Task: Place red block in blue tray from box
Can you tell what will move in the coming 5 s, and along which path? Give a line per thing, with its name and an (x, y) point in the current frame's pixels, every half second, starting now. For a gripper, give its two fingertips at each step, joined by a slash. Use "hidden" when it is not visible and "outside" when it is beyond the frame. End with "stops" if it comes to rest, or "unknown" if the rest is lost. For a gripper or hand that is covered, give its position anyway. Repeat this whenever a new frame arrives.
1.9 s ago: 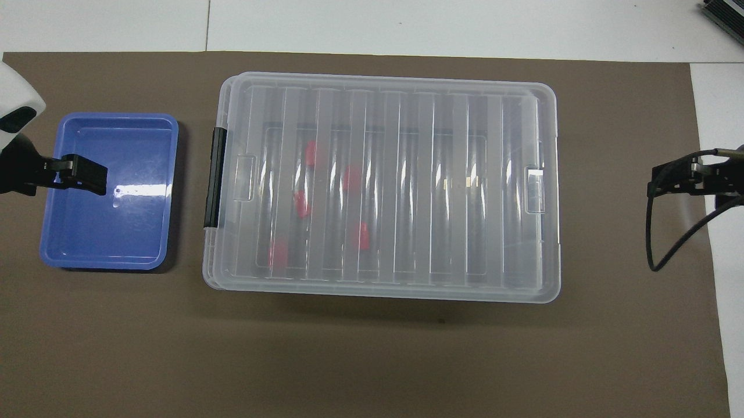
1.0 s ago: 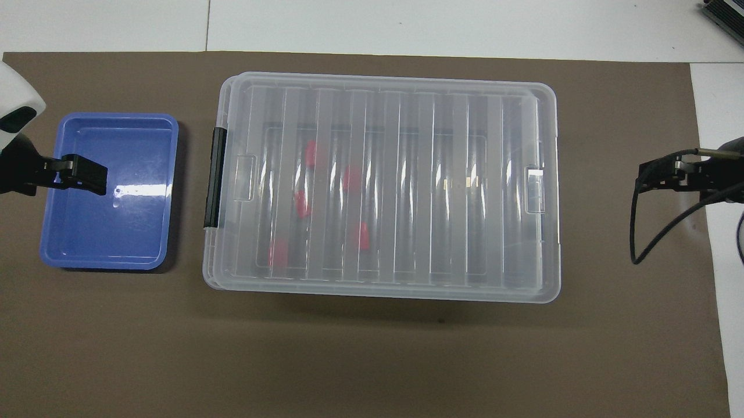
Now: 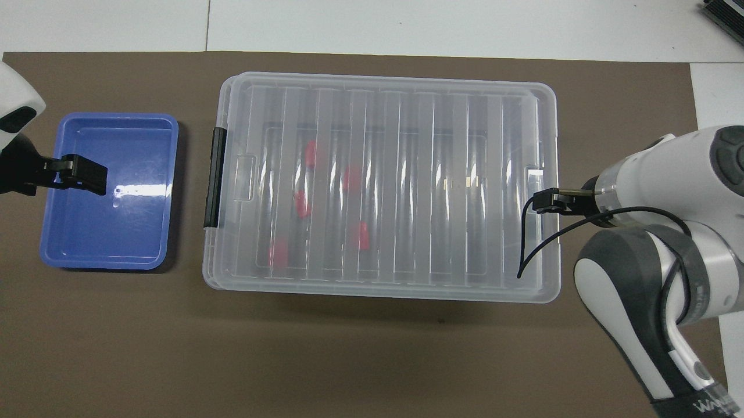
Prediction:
clear plastic box lid: (385, 187) (386, 187) (436, 188) (472, 191) (513, 193) (521, 193) stops
red block: (303, 204) (303, 204) (303, 204) (303, 204) (303, 204) (303, 204) (303, 204) (303, 204) (303, 204) (303, 209) (189, 211)
robot's left gripper: (98, 187)/(32, 188) (98, 187)/(32, 188) (98, 187)/(32, 188) (105, 185)/(38, 185) (150, 142)/(100, 180) (248, 161)/(213, 195) (289, 177)/(259, 201) (310, 187)/(281, 203) (305, 193)/(293, 200) (299, 194)/(287, 203) (188, 178)/(177, 194)
robot's right gripper: (592, 214)/(542, 208) (597, 230)/(547, 225) (643, 231)/(593, 228) (684, 235)/(635, 233) (719, 239)/(669, 239) (730, 238)/(679, 239) outside/(703, 224) (743, 206)/(678, 197) (713, 196)/(646, 184) (683, 204)/(620, 186) (688, 206)/(625, 186)

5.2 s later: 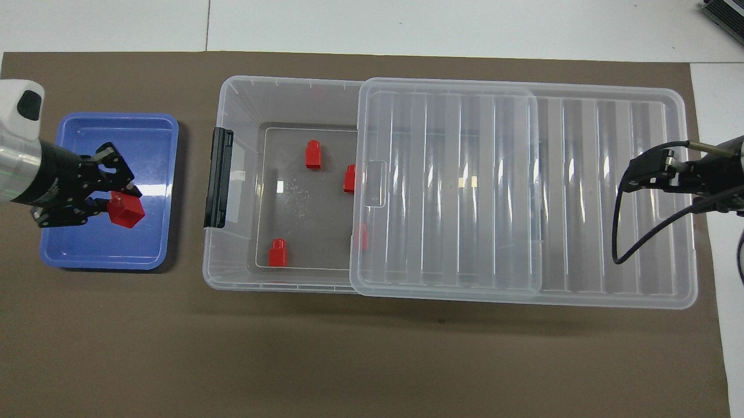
red block: (126, 210) (108, 213) (91, 215) (85, 215) (82, 213) (79, 212) (69, 215) (62, 218) (66, 213) (74, 200) (83, 193)
robot's left gripper: (137, 190)/(122, 205) (109, 195)/(92, 206) (109, 195)/(92, 206) (98, 196)/(78, 204) (98, 196)/(78, 204) (94, 193)/(74, 201) (74, 203)/(55, 204) (79, 203)/(60, 203) (78, 199)/(59, 199) (88, 184)/(71, 184) (91, 173)/(75, 174)
robot's right gripper: (692, 205)/(630, 186) (703, 204)/(640, 187) (709, 205)/(647, 188) stops

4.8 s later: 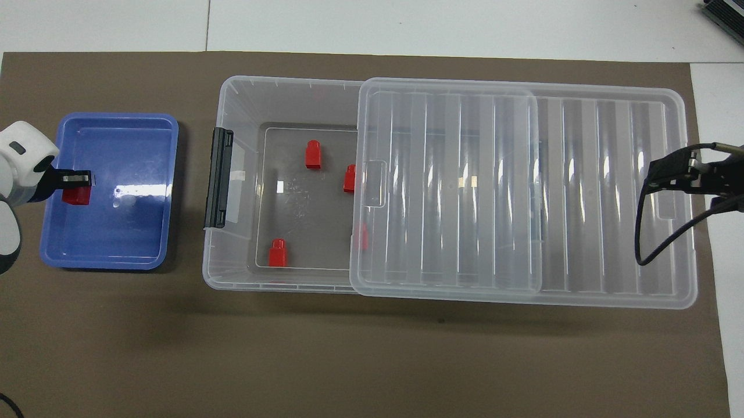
clear plastic box lid: (522, 193) (522, 193) (522, 193) (522, 193) (522, 193) (522, 193) (522, 193) (522, 193) (522, 193) (520, 193) (485, 191)
red block: (77, 194) (95, 190) (108, 189) (110, 190) stops
robot's left gripper: (87, 177)/(70, 178) (106, 174)/(90, 175) (117, 175)/(102, 176) (118, 176)/(103, 177) (126, 175)/(92, 177) (125, 178)/(82, 181) (86, 194)/(32, 197) (37, 246)/outside (43, 252)/outside (71, 219)/(2, 214) (105, 214)/(41, 209)
robot's right gripper: (712, 205)/(649, 187) (712, 205)/(649, 187) (712, 205)/(649, 187) (712, 205)/(650, 187) (717, 205)/(655, 187) (722, 202)/(661, 183) (729, 197)/(671, 177) (721, 193)/(702, 188) (709, 191)/(709, 191) (694, 190)/(694, 190) (665, 191)/(665, 191)

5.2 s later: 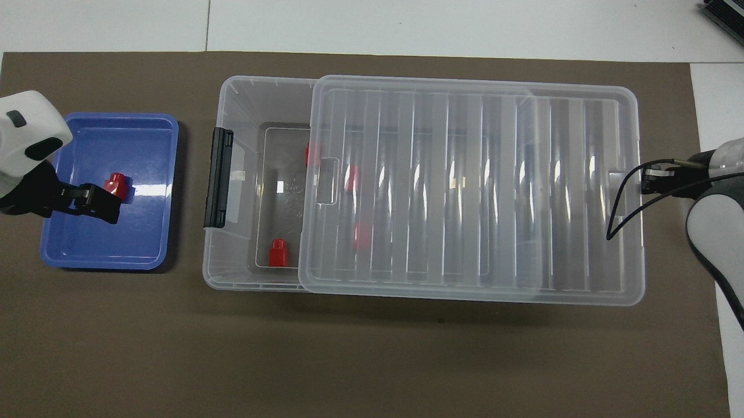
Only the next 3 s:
clear plastic box lid: (473, 190) (412, 188) (385, 187) (374, 186) stops
robot's left gripper: (111, 215)/(48, 210) (99, 216)/(33, 211) (100, 212)/(32, 215) (101, 189)/(33, 191) (104, 190)/(38, 188) (102, 187)/(36, 185) (95, 187)/(28, 186)
robot's right gripper: (642, 187)/(641, 187) (583, 186)/(583, 186) (559, 189)/(558, 189) (561, 187)/(560, 187) (633, 189)/(602, 184) (715, 176)/(656, 164) (703, 189)/(640, 174)

